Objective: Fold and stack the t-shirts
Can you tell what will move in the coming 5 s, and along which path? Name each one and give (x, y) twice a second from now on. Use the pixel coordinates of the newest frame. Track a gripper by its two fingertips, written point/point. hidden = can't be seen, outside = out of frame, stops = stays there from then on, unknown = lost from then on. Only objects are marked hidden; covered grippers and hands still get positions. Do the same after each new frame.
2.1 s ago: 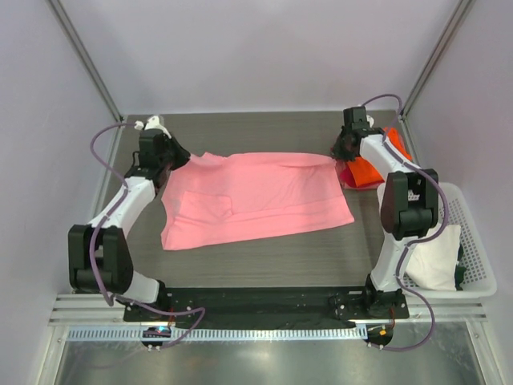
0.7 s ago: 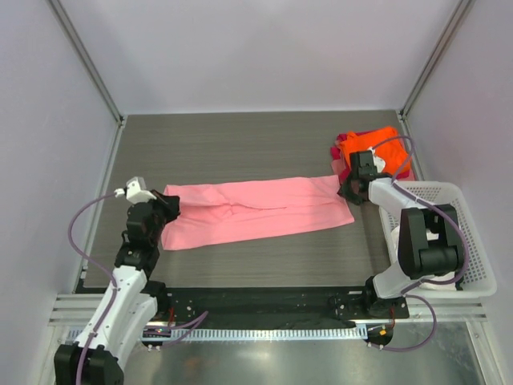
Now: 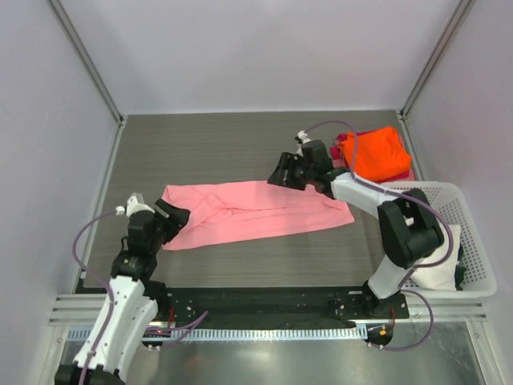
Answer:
robot's left gripper: (175, 223)/(187, 211) (176, 203)/(190, 187) (178, 206)/(190, 190) (176, 205)/(189, 189) (175, 204)/(187, 189) (174, 206)/(187, 190) (174, 206)/(187, 190) (174, 205)/(187, 190) (167, 214)/(182, 193) (182, 237)/(196, 216) (190, 205)/(202, 185)
robot's right gripper: (269, 182)/(282, 184) (213, 189)/(224, 188) (211, 203)/(213, 202) (223, 219)/(223, 219) (224, 220)/(231, 217) (191, 205)/(198, 201) (192, 227)/(197, 224) (206, 261)/(210, 256) (263, 218)/(263, 218) (316, 213)/(316, 213) (305, 216)/(305, 216)

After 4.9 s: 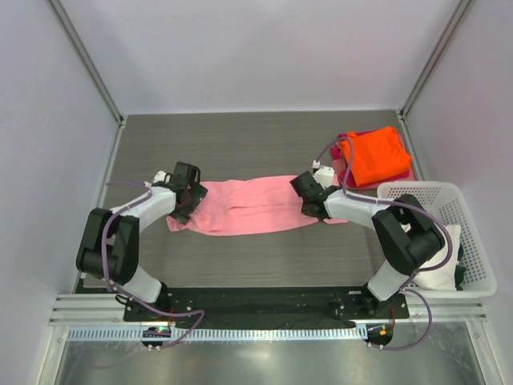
pink t-shirt: (255, 206) (243, 206) (249, 193) (249, 192) (250, 195) (251, 199) (251, 199) (251, 199) (249, 176) (248, 168) (248, 166)
robot's left gripper: (188, 218)/(202, 198) (205, 159)/(217, 143) (225, 132)/(236, 117) (218, 129)/(234, 113) (200, 149)/(221, 134) (210, 246)/(225, 237) (225, 270)/(232, 267) (230, 267)/(230, 267) (227, 211)/(227, 211) (221, 182)/(221, 182) (220, 168)/(225, 163)
robot's right gripper: (313, 211)/(313, 211) (250, 250)/(250, 250) (250, 222)/(262, 221) (281, 255)/(294, 254) (285, 261)/(285, 261) (288, 265)/(288, 265) (286, 265)/(286, 265) (286, 264)/(286, 264) (279, 212)/(279, 212) (273, 169)/(273, 169) (269, 153)/(279, 157)

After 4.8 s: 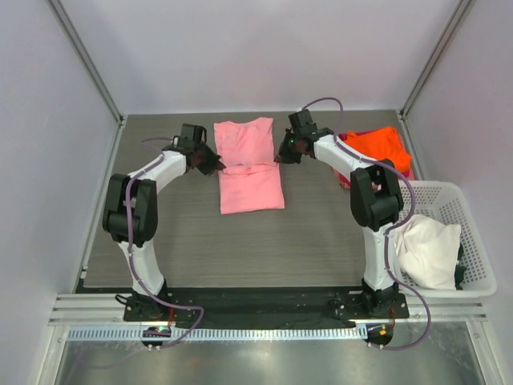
pink t-shirt: (248, 166) (248, 166) (248, 166) (248, 166) (252, 177) (255, 185) (254, 184) (254, 181) (254, 178) stops
robot's left gripper: (224, 166)/(224, 166) (212, 192)/(224, 178) (221, 213)/(232, 203) (224, 211)/(226, 210) (226, 218)/(226, 218) (225, 216)/(225, 216) (223, 193)/(224, 193) (225, 159)/(225, 159) (219, 161)/(231, 147) (223, 171)/(235, 159) (232, 161)/(232, 161)
robot's right gripper: (276, 161)/(276, 161) (281, 179)/(291, 183) (280, 202)/(289, 206) (283, 207)/(284, 207) (288, 215)/(288, 215) (296, 206)/(296, 206) (290, 180)/(290, 180) (283, 153)/(283, 153) (280, 154)/(294, 160) (275, 158)/(287, 164) (272, 157)/(272, 157)

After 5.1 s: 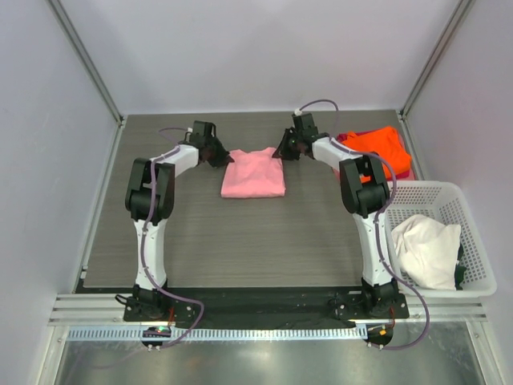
pink t-shirt: (253, 174) (302, 152) (365, 142) (381, 143) (400, 153) (394, 156) (382, 153) (378, 152) (377, 152) (377, 153) (379, 156)
robot's left gripper: (234, 160)/(234, 160) (296, 133)/(296, 133) (354, 128)/(354, 128) (360, 141)/(360, 141) (375, 152)/(375, 152) (367, 145)/(367, 145) (350, 131)/(352, 130) (320, 142)/(339, 135) (307, 121)/(328, 114) (269, 161)/(293, 157) (254, 184)/(278, 180)
robot's right gripper: (274, 157)/(274, 157) (345, 105)/(345, 106) (408, 116)/(409, 116) (422, 126)/(422, 126) (441, 123)/(441, 124) (421, 132)/(421, 132) (405, 126)/(405, 127) (394, 121)/(407, 134) (381, 119)/(382, 120) (369, 131)/(369, 131) (383, 154)/(383, 154)

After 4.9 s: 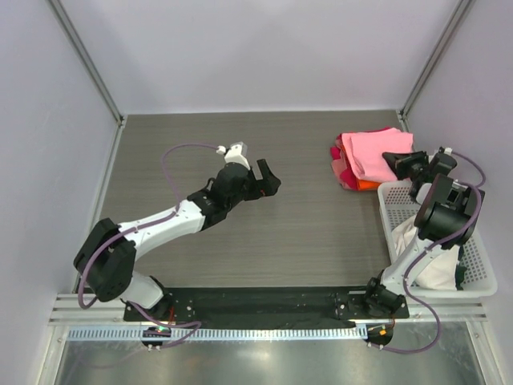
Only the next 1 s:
robot's left gripper: (255, 185)/(279, 180) (237, 180)/(263, 176) (208, 207)/(235, 204)
robot's right gripper: (384, 155)/(384, 155) (364, 129)/(364, 129) (313, 185)/(315, 186)

